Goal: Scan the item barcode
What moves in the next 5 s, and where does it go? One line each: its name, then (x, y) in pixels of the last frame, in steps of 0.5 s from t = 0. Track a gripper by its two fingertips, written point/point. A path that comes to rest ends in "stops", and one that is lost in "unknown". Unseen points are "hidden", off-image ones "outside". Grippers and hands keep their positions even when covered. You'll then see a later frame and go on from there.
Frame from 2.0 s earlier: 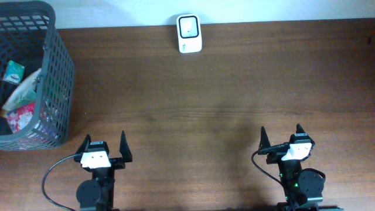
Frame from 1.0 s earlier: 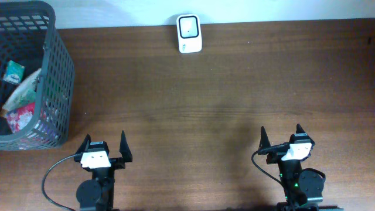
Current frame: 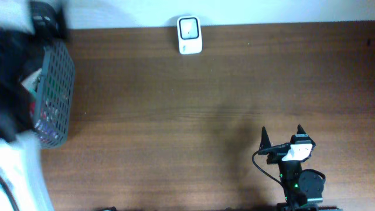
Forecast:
red and purple floral pack: (30, 120) (30, 120) (30, 120) (35, 121) (34, 111) (57, 29) (106, 34) (160, 60) (214, 86) stops
robot's left gripper: outside/(60, 0) outside/(10, 69) (16, 125)/(45, 111) (25, 121)/(55, 114) (26, 103)/(26, 103) (26, 11)/(26, 11) (167, 44)/(167, 44) (199, 91)/(219, 89) (105, 26)/(140, 14) outside/(5, 65) (12, 115)/(32, 104)

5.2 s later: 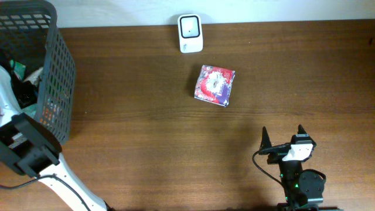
small orange tissue pack: (49, 112) (49, 112) (49, 112) (48, 112) (45, 115) (39, 115) (29, 108) (20, 101) (50, 65) (113, 31) (184, 76)
robot's left gripper: (19, 116)/(39, 106) (31, 118)/(49, 111) (24, 103)/(24, 103) (30, 111)/(42, 108) (32, 111)/(32, 111) (19, 98)/(37, 91) (37, 120)/(51, 114) (46, 123)/(46, 123) outside (132, 30)/(132, 30) (185, 78)/(185, 78)

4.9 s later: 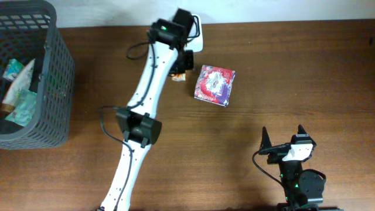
red and purple floral pack: (214, 86) (230, 88) stops
small orange tissue pack: (179, 72) (204, 93) stops
teal wipes pouch: (24, 108) (24, 108) (24, 108) (24, 108) (24, 108) (24, 108) hidden hidden (151, 66) (184, 91) (189, 94)
robot's left gripper: (181, 71)/(181, 71) (207, 93)/(207, 93) (181, 78)/(202, 77) outside/(11, 26) outside/(21, 98) (19, 107)/(37, 109) (32, 113)/(33, 113) outside (129, 60)/(130, 60) (176, 92)/(189, 89) (121, 34)/(145, 25)

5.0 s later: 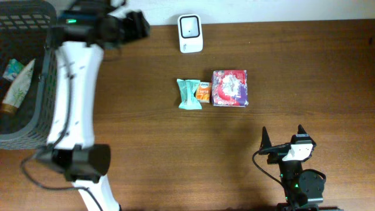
white tube with gold cap: (19, 87) (19, 87) (19, 87) (19, 87) (23, 87) (23, 94) (37, 107) (36, 106) (32, 93) (73, 44) (165, 75)
small green tissue pack: (13, 70) (13, 70) (13, 70) (13, 70) (13, 72) (13, 81) (12, 86) hidden hidden (12, 86) (12, 86)
robot's left gripper: (135, 43)/(156, 35) outside outside/(21, 94) (2, 97)/(25, 96) (20, 102)/(25, 102) (11, 84)/(11, 84) outside/(14, 62) (39, 108)/(49, 101) (12, 81)/(13, 80) (72, 15)/(73, 14) (171, 77)/(174, 76)

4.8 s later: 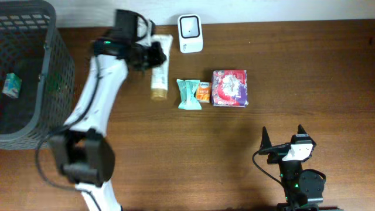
white tube with gold cap: (161, 67) (173, 92) stops
small green tissue pack: (12, 86) (12, 86) (12, 86) (12, 86) hidden hidden (26, 73) (33, 74) (32, 74) (32, 74) (24, 41)
robot's left gripper: (160, 57)/(162, 56) (167, 75)/(186, 72) outside outside/(4, 77) (0, 84)/(28, 79) (3, 90)/(27, 88) (23, 90)/(23, 90) (9, 69)/(28, 63) (28, 81)/(43, 73) (28, 84)/(41, 76) (26, 77)/(29, 75)

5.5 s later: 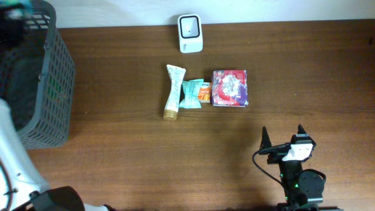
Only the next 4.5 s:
small green tissue pack: (16, 8) (152, 70) (157, 86) (159, 93) stops
robot's left gripper: (23, 13)/(26, 12) (147, 77)/(152, 76) (148, 80)/(168, 77) (39, 13)/outside (7, 79)/(29, 54) (29, 92)/(45, 68) (43, 100)/(56, 77) (33, 118)/(51, 97) (44, 120)/(58, 100) (39, 121)/(52, 106)

